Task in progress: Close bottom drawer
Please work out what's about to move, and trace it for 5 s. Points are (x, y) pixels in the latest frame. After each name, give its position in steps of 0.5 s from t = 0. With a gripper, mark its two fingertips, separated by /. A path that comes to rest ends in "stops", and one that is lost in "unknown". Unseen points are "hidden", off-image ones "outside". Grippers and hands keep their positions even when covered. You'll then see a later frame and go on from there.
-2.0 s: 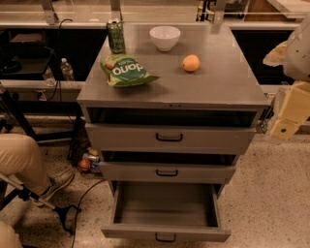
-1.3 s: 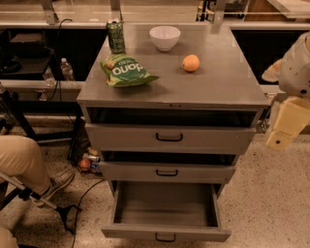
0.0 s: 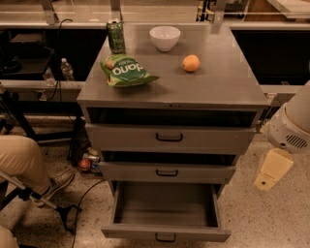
robot gripper with yellow fingers: (260, 191)/(254, 186) (253, 209)/(247, 204) (245, 225)/(240, 220) (237, 239)/(233, 234) (232, 245)/(229, 242) (230, 246)/(226, 246) (228, 246)/(224, 246) (222, 246)/(218, 246) (214, 246)/(210, 246) (209, 246)/(205, 246) (206, 246)/(202, 246)

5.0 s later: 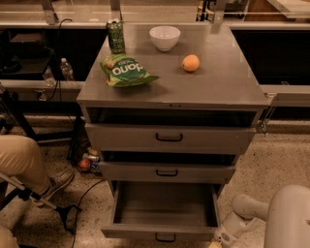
grey drawer with black handle: (166, 211) (166, 211) (166, 211) (166, 211) (166, 209) (166, 206) (166, 203) (166, 203) (166, 202) (166, 202) (166, 200)
robot gripper with yellow fingers: (206, 246)/(202, 246) (203, 246)/(199, 246) (202, 246)/(199, 246) (202, 246)/(199, 246) (202, 246)/(199, 245) (201, 246)/(198, 241) (199, 244)/(196, 239) (194, 237)/(191, 232) (191, 233)/(188, 228) (190, 230)/(188, 226) (187, 225)/(185, 221)

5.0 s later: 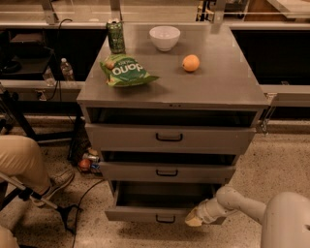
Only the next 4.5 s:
grey drawer with black handle: (166, 200) (166, 196) (166, 194) (166, 193) (166, 193) (166, 192) (166, 190) (166, 188) stops
robot gripper with yellow fingers: (187, 225)/(185, 221) (186, 223)/(184, 218) (185, 218)/(183, 214) (187, 218)/(184, 214) (190, 218)/(188, 214) (192, 217)/(190, 213) (192, 214)/(190, 209) (193, 209)/(191, 205) (194, 206)/(192, 201) (196, 204)/(194, 200)

